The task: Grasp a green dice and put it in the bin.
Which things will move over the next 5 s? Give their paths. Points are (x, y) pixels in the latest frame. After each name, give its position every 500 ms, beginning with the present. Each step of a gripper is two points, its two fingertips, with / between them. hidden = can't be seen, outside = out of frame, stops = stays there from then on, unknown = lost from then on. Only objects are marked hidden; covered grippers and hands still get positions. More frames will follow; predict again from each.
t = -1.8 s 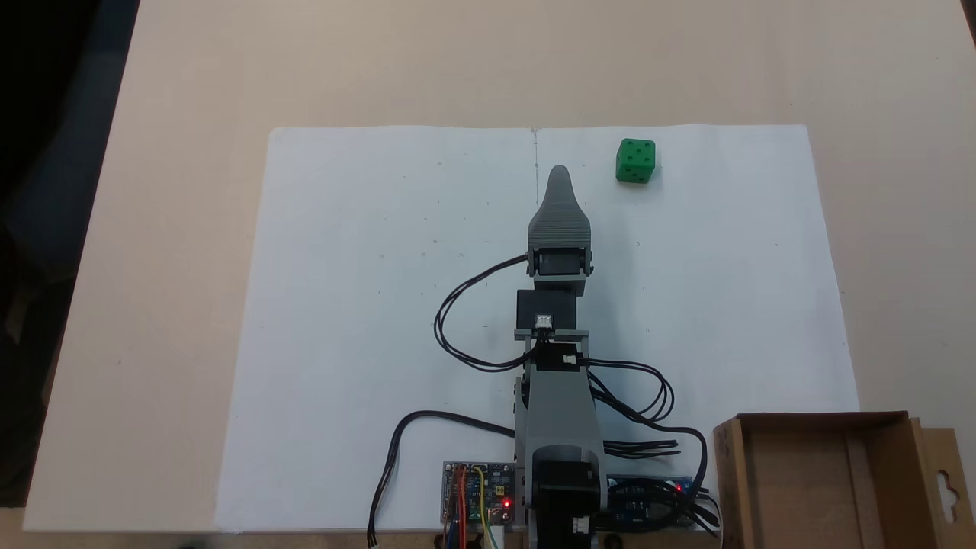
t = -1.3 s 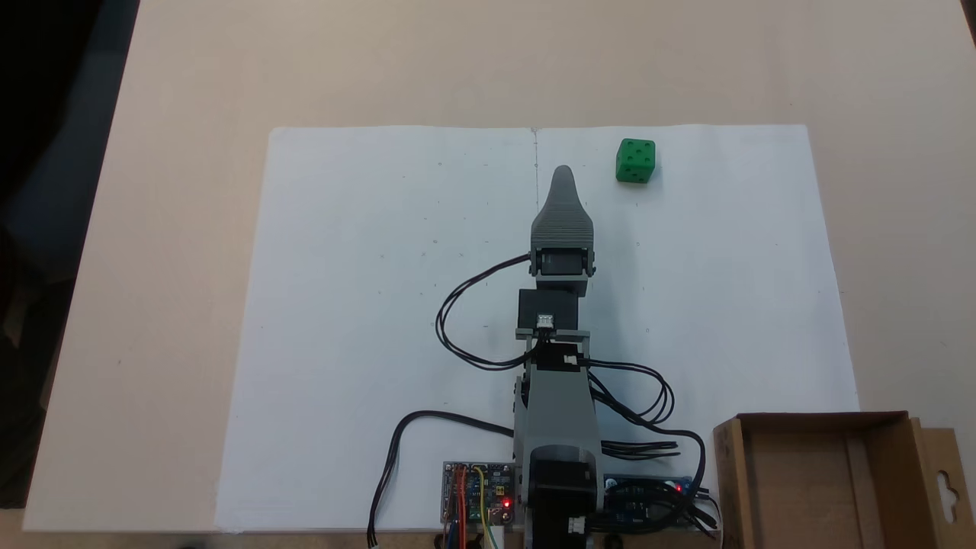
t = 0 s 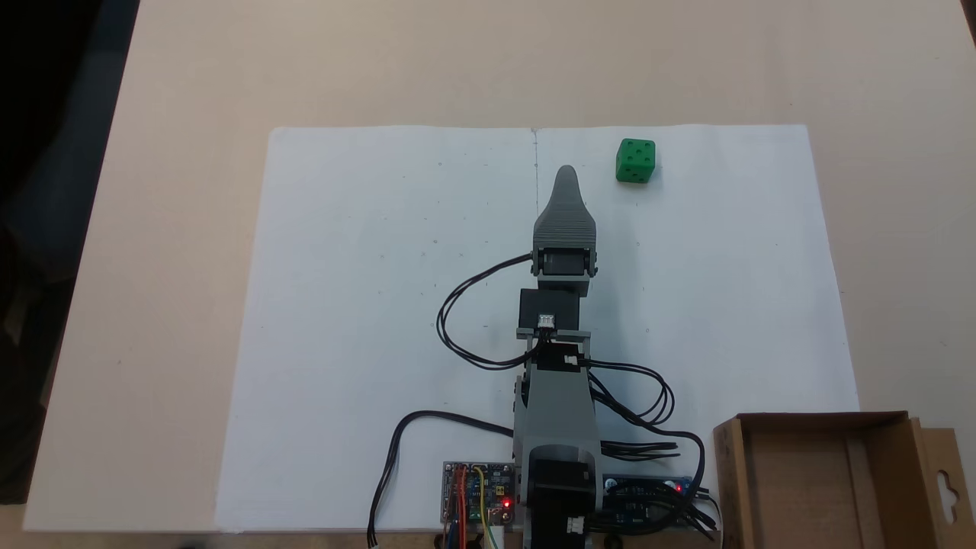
gripper: (567, 175)/(563, 191) (572, 113)/(567, 148) (585, 120)/(578, 173) (610, 109)/(599, 164) (641, 85)/(628, 135) (651, 104)/(643, 151) (651, 98)/(646, 145) (639, 104)/(640, 150) (640, 108)/(641, 153) (639, 116)/(641, 160) (644, 120)/(645, 163)

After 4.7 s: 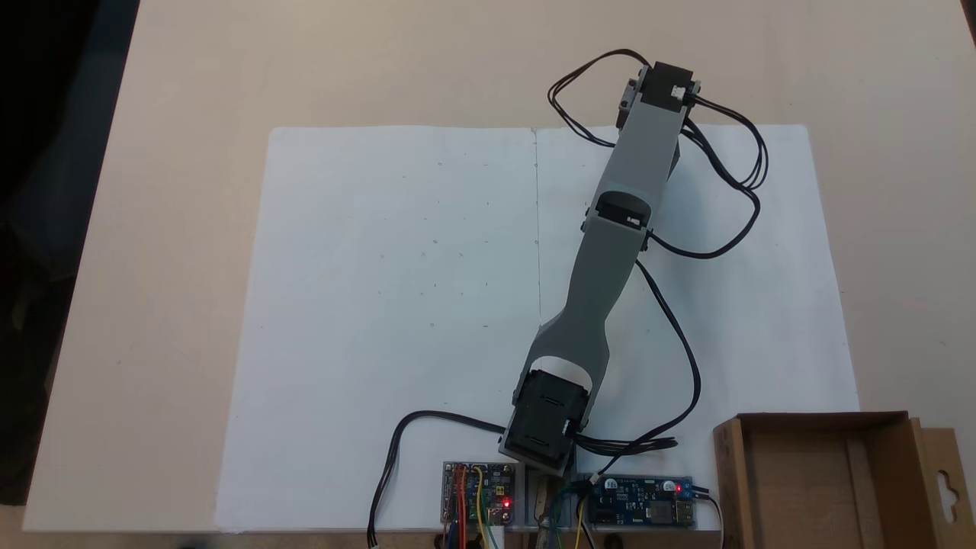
gripper: (638, 120)/(640, 163) (644, 129)/(644, 165) (644, 143)/(644, 166) (651, 139)/(651, 162) (772, 126)/(762, 153) (925, 263)/(895, 285) outside/(938, 427) (958, 481)/(916, 484) (909, 499)/(871, 501) (894, 497)/(858, 499) (917, 495)/(852, 498)

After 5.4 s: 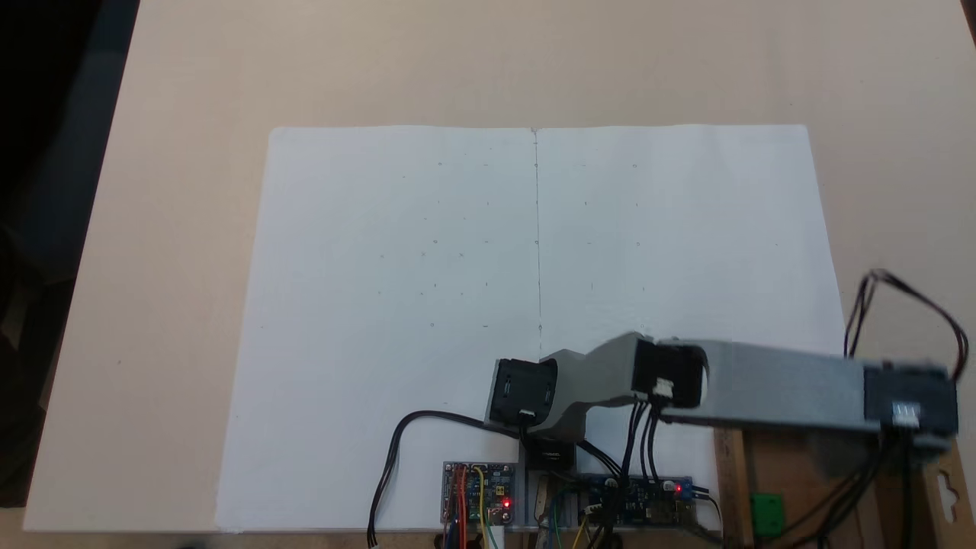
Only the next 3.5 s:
gripper: (935, 444)/(869, 456) (974, 174)/(910, 211) (718, 31)/(691, 85) (562, 80)/(556, 129) (552, 151)/(546, 199) (553, 182)/(547, 220) (565, 178)/(557, 205) (571, 178)/(562, 204)

